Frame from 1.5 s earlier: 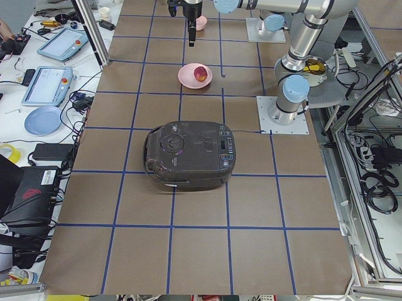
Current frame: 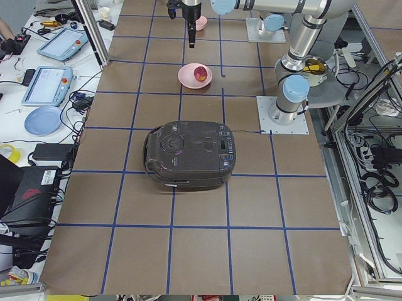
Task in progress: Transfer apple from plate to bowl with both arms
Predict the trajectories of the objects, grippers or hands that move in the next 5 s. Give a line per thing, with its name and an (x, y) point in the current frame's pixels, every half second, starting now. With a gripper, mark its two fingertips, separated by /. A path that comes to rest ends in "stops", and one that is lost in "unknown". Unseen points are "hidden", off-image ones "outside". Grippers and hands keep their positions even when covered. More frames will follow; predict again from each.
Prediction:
red apple: (200, 74) (200, 74) (200, 74) (200, 74) (200, 74) (200, 74) (200, 74) (200, 74) (200, 74) (200, 74) (196, 66)
right gripper: (192, 48)/(192, 45) (191, 48)/(191, 45) (191, 47)/(191, 44) (191, 47)/(191, 44) (190, 47)/(190, 44) (190, 48)/(190, 44) (193, 58)/(193, 53) (196, 68)/(196, 62) (199, 78)/(199, 71) (201, 79)/(201, 73) (197, 70)/(197, 64)
left gripper: outside outside outside outside outside outside outside outside (195, 17)/(195, 14) (197, 20)/(197, 18) (197, 24)/(197, 22)

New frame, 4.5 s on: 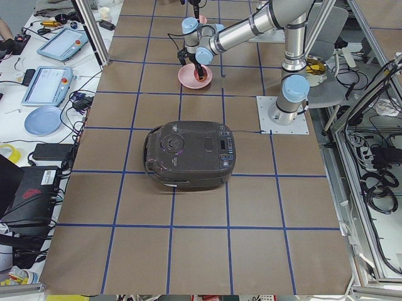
red apple: (200, 74) (196, 65) (191, 56) (190, 48) (193, 41) (197, 35) (200, 39) (199, 44) (198, 47) stops
small pink bowl: (199, 23) (198, 28) (197, 33) (197, 38) (198, 44) (199, 50) stops
right gripper: (202, 79)/(201, 73) (197, 69)/(196, 63) (192, 60)/(192, 54) (192, 52)/(191, 46) (195, 45)/(194, 39) (199, 38)/(198, 33) (202, 42)/(201, 37) (202, 47)/(201, 42) (202, 50)/(201, 45) (202, 49)/(201, 43) (199, 40)/(198, 34)
left gripper: (197, 21)/(197, 18) (196, 25)/(196, 22) (196, 29)/(196, 27) (195, 30)/(195, 28) (195, 28)/(195, 26) (195, 26)/(195, 23) outside outside outside outside outside

